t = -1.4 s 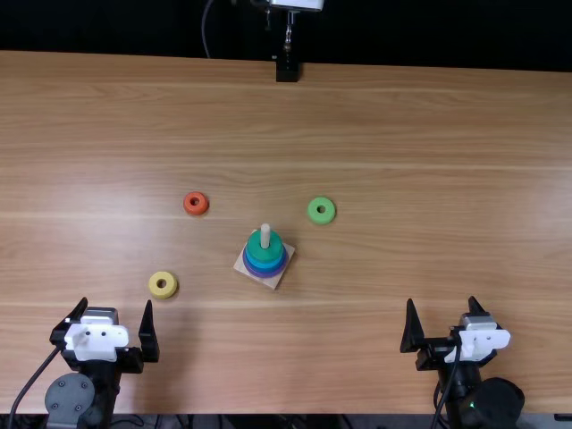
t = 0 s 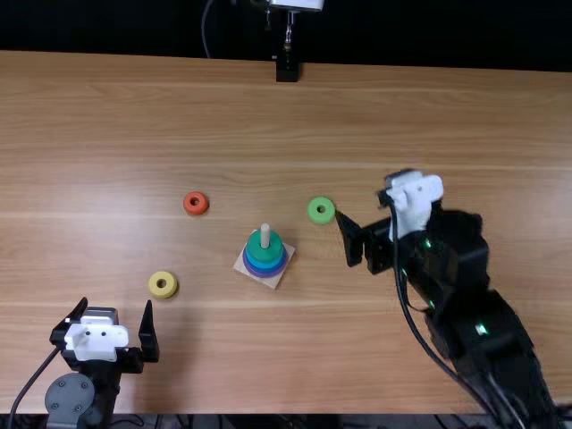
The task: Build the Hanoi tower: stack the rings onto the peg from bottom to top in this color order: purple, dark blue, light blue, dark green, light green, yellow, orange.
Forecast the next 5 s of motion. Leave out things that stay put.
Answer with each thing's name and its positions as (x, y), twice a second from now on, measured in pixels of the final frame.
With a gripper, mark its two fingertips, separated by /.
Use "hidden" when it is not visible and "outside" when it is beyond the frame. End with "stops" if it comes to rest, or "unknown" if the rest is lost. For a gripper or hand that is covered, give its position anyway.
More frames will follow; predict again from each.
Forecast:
robot's right gripper: (336, 212)/(394, 187) (316, 216)/(366, 195) (303, 210)/(349, 192) (294, 214)/(338, 196) (298, 214)/(342, 196) (297, 211)/(341, 193) (303, 215)/(334, 201) (300, 221)/(328, 208) (293, 214)/(331, 197) (295, 214)/(323, 201) (297, 213)/(321, 202)

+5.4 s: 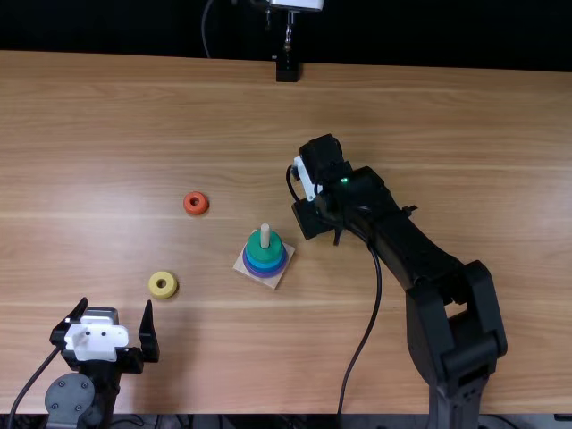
robot's right gripper: (300, 219)/(324, 208) (297, 217)/(316, 207) (298, 206)/(316, 196) (287, 218)/(324, 198) (283, 229)/(324, 207) (283, 237)/(325, 214) (280, 236)/(322, 214) (289, 234)/(314, 220) (291, 231)/(316, 218) (297, 213)/(325, 198) (309, 213)/(339, 197)

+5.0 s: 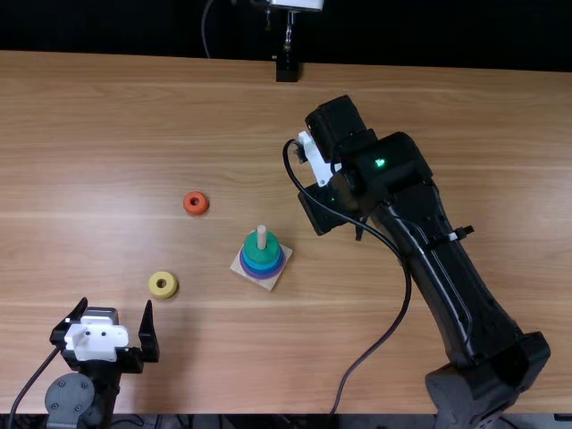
robot's right gripper: (309, 213)/(339, 197) (290, 225)/(318, 204) (267, 233)/(294, 209) (259, 236)/(285, 211) (256, 237)/(282, 213) (250, 241)/(275, 217) (248, 239)/(273, 214) (246, 241)/(271, 217) (244, 245)/(273, 216) (223, 227)/(263, 190) (260, 177)/(314, 138)

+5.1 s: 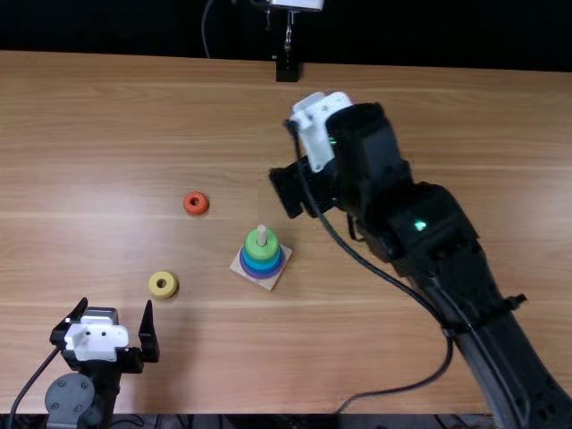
robot's left gripper: (91, 300)/(151, 303) (91, 300)/(151, 303) (91, 300)/(151, 303) (91, 301)/(151, 303) (91, 301)/(151, 303) (91, 301)/(151, 303) (91, 300)/(151, 303) (91, 301)/(151, 303) (91, 300)/(151, 303) (93, 298)/(154, 302) (85, 279)/(152, 287)
robot's right gripper: (273, 168)/(329, 132) (393, 145)/(462, 130) (421, 246)/(490, 235) (410, 287)/(471, 280) (412, 293)/(472, 290) (415, 296)/(476, 294) stops

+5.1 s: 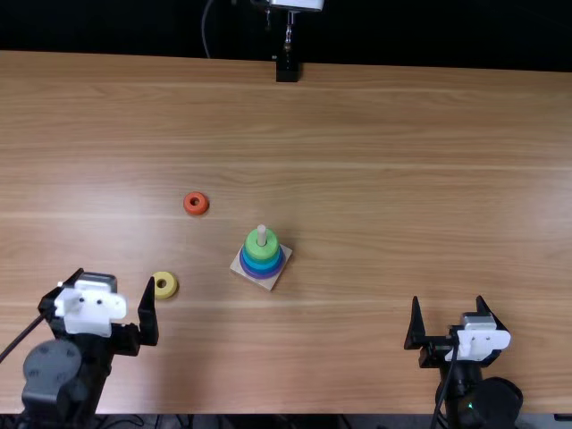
robot's left gripper: (87, 270)/(153, 279) (96, 266)/(160, 274) (115, 271)/(172, 278) (122, 278)/(177, 286) (128, 280)/(180, 289) (133, 282)/(185, 291) (136, 281)/(186, 289) (142, 283)/(186, 290) (144, 285)/(171, 290) (137, 277)/(165, 285) (149, 257)/(179, 268)

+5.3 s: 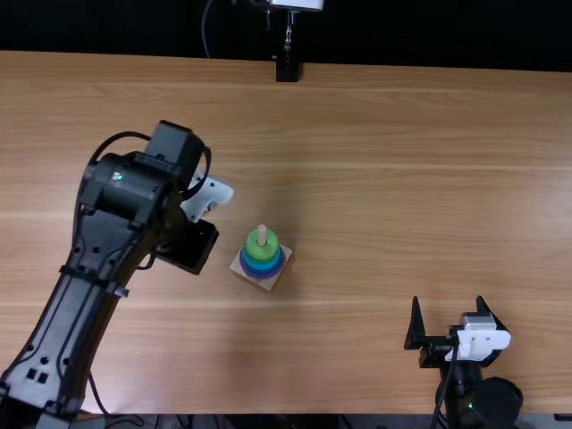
robot's left gripper: (173, 245)/(203, 258) (213, 234)/(243, 247) (237, 227)/(266, 240) (244, 225)/(273, 237) (248, 222)/(277, 235) (245, 226)/(287, 243) (235, 204)/(285, 221) (201, 151)/(255, 161) (153, 165)/(206, 185) (156, 176)/(205, 198) (163, 185)/(211, 205)

